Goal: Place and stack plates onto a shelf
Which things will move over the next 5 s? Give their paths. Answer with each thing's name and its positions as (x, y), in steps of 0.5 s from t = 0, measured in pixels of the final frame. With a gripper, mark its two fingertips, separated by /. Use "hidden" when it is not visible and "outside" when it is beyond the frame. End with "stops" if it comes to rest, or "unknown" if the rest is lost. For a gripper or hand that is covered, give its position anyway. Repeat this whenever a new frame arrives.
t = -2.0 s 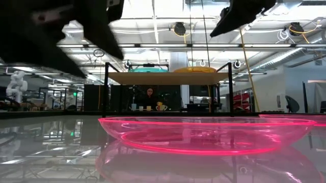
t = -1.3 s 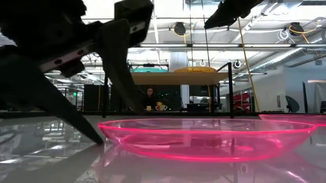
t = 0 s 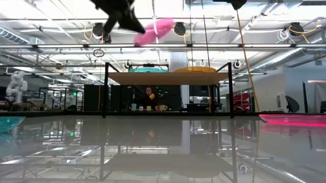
translucent pink plate: (154, 32) (153, 56) (150, 68) (149, 70) stops
translucent pink plate: (301, 120) (301, 120) (301, 120) (301, 120) (301, 120) (296, 119) (281, 109) (233, 57) (172, 28) (152, 58) (152, 67)
robot's left gripper: (144, 32)/(144, 32) (143, 57)/(142, 58) (140, 51)/(138, 54) (137, 11)/(138, 10) outside outside outside outside outside outside outside
robot's right gripper: outside/(213, 1) outside/(213, 2) (231, 18)/(227, 25) (290, 91)/(282, 95) (305, 115)/(297, 115) (305, 127)/(300, 126) (295, 109)/(294, 109) (243, 40)/(243, 40) (173, 13)/(173, 13) (147, 46)/(147, 46) (146, 50)/(147, 50)

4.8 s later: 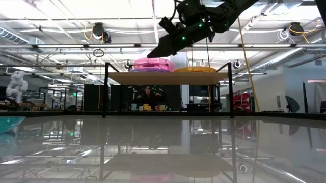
translucent teal plate: (4, 124) (4, 124) (4, 124) (4, 124) (4, 124) (6, 119) (22, 99) (26, 94) (14, 113) (6, 124) (15, 120)
robot's left gripper: outside (111, 1)/outside (85, 67)/(67, 65) (56, 88)/(30, 81) (32, 120)/(4, 115) (22, 129)/(8, 128) (42, 82)/(42, 81) (56, 57)/(56, 57) (13, 105)/(1, 102) (19, 111)/(1, 107) (11, 130)/outside
robot's right gripper: (147, 55)/(148, 55) (159, 22)/(159, 24) outside (243, 11)/(235, 17) (264, 3)/(254, 12) outside/(258, 7) outside/(258, 7) (267, 0)/(258, 10) (267, 2)/(258, 11) (267, 2)/(258, 12) (267, 4)/(258, 13)

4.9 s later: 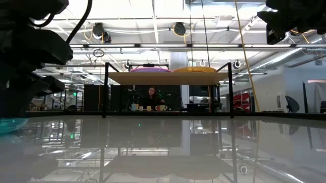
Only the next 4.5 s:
translucent teal plate: (6, 125) (52, 101) (98, 77) (146, 51) (152, 58) (150, 69) stops
robot's left gripper: (11, 130)/outside (9, 129)/(6, 129) (70, 87)/(70, 87) (145, 38)/(145, 38) (136, 59)/(136, 59) (136, 62)/(140, 59) (122, 28)/(124, 25) outside (78, 27)/(78, 27) (79, 43)/(79, 43)
robot's right gripper: (267, 4)/(258, 13) (267, 4)/(258, 14) (267, 5)/(258, 14) (267, 5)/(258, 14) (266, 7)/(257, 14) (265, 10)/(256, 18) (260, 3)/(253, 11) (264, 16)/(262, 17) (268, 32)/(268, 32) (269, 44)/(269, 44)

